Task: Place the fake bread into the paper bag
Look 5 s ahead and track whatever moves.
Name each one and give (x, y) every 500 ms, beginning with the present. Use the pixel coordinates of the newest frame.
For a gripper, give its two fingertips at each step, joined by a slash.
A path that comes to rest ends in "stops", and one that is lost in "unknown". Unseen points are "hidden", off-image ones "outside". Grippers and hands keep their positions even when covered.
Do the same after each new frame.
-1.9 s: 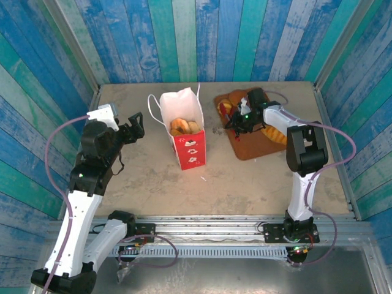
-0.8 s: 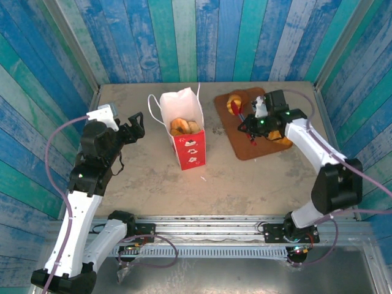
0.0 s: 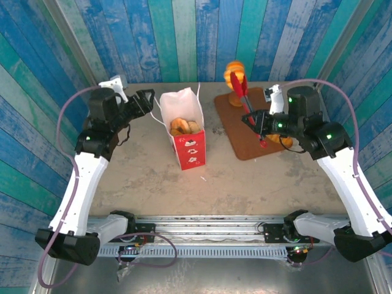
striped yellow bread roll: (235, 75) (188, 81) (180, 102) (178, 111) (176, 122) stops
red-tipped tongs: (248, 106) (211, 114) (201, 127) (196, 132) (198, 131) (202, 114) (206, 94) (247, 92) (270, 100) (262, 120) (252, 123)
robot's left gripper: (138, 98)/(153, 92) (147, 97)/(154, 95) (148, 96)/(149, 95) (148, 96)/(149, 96) (149, 96)/(150, 96) (149, 97)/(153, 96) (133, 97)/(153, 92) (114, 100)/(136, 94) (114, 119)/(136, 112) (113, 123)/(135, 117) (112, 124)/(134, 118)
robot's right gripper: (243, 118)/(247, 118) (209, 127)/(213, 125) (198, 142)/(202, 141) (196, 146)/(201, 144) (197, 144)/(204, 142) (194, 141)/(201, 139) (203, 110)/(210, 107) (244, 90)/(252, 89) (263, 112)/(272, 114) (256, 129)/(264, 129) (247, 134)/(254, 134)

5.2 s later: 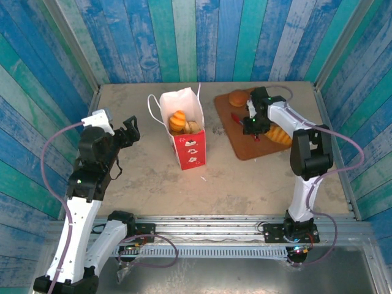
round brown bun: (238, 98) (238, 98) (238, 98) (243, 102) (252, 99) (240, 84) (214, 78) (189, 85) (172, 96) hidden hidden
red-tipped tongs: (249, 124) (245, 118) (243, 111) (247, 115) (257, 117) (249, 112) (229, 112) (207, 118) (191, 125) (192, 127) (193, 130)
robot's left gripper: (113, 124)/(135, 118) (113, 125)/(135, 118) (113, 126)/(135, 119) (113, 126)/(135, 119) (118, 122)/(138, 115) (124, 120)/(143, 113) (136, 116)/(154, 109) (146, 110)/(155, 107) (147, 112)/(152, 110) stops
robot's right gripper: (244, 133)/(254, 133) (242, 128)/(252, 127) (240, 120)/(249, 120) (244, 122)/(250, 122) (252, 125)/(259, 124) (246, 123)/(253, 122) (225, 120)/(232, 117) (199, 129)/(205, 125) (189, 138)/(196, 135) (192, 144)/(200, 140) (191, 144)/(202, 140)

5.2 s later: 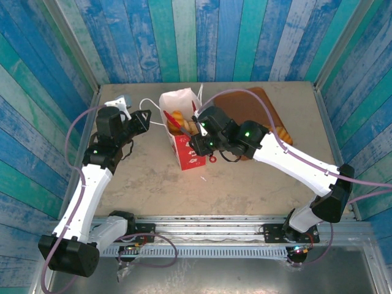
red-tipped tongs: (193, 130) (193, 113) (198, 95) (229, 75) (268, 89) (276, 123) (281, 138) (281, 145) (281, 143) (279, 140) (277, 138)
robot's left gripper: (145, 114)/(150, 112) (144, 114)/(151, 111) (130, 108)/(150, 102) (117, 110)/(138, 103) (113, 119)/(134, 112) (108, 126)/(130, 118) stops
robot's right gripper: (191, 144)/(201, 139) (189, 135)/(199, 130) (191, 109)/(202, 103) (220, 90)/(232, 85) (255, 100)/(268, 99) (268, 130)/(281, 131) (275, 145)/(289, 146) (276, 154)/(290, 154) (275, 156)/(287, 156) (276, 151)/(287, 151) (274, 148)/(286, 147)

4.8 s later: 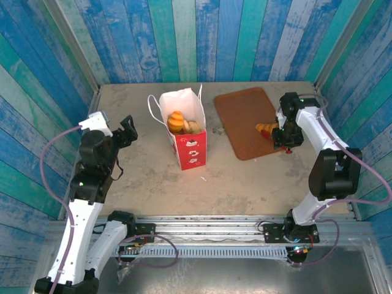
golden croissant: (273, 131) (271, 130) (273, 125) (262, 98) (249, 70) (210, 70) (181, 86) (177, 103) (178, 112) (179, 120) (180, 124)
red-tipped tongs: (278, 138) (276, 138) (279, 135) (271, 122) (263, 108) (230, 111) (203, 122) (197, 129) (197, 125) (197, 121) (227, 106)
robot's left gripper: (108, 125)/(130, 117) (108, 125)/(130, 117) (108, 125)/(130, 118) (112, 121)/(134, 114) (127, 109)/(146, 103) (138, 108)/(153, 103) (139, 114)/(152, 109) (137, 117)/(150, 112) (137, 120)/(150, 115) (136, 121)/(151, 115) (129, 110)/(148, 104)
robot's right gripper: (275, 148)/(288, 147) (273, 148)/(282, 147) (275, 145)/(281, 145) (275, 133)/(280, 132) (257, 118)/(262, 117) (222, 123)/(226, 121) (198, 135)/(201, 133) (195, 144)/(199, 143) (196, 147)/(204, 145) (195, 142)/(203, 139) (210, 114)/(219, 107)

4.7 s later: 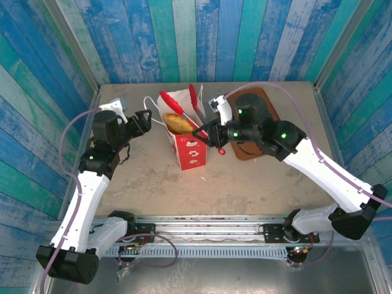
red-tipped tongs: (197, 119) (254, 96) (259, 138) (252, 152) (251, 156) (249, 160) stops
robot's left gripper: (135, 118)/(150, 112) (114, 111)/(135, 105) (110, 145)/(127, 133) (122, 154)/(138, 142) (121, 152)/(136, 139) (104, 146)/(122, 132) (107, 149)/(127, 139) (113, 144)/(133, 137) (121, 138)/(141, 135) (119, 133)/(140, 130) (120, 133)/(140, 130)
robot's right gripper: (193, 134)/(201, 129) (243, 108)/(255, 104) (252, 147)/(264, 147) (246, 162)/(256, 161) (242, 157)/(262, 157) (271, 134)/(295, 138) (282, 141)/(304, 148) (284, 139)/(306, 145) (276, 133)/(299, 136) (273, 130)/(296, 133) (271, 128)/(293, 129)

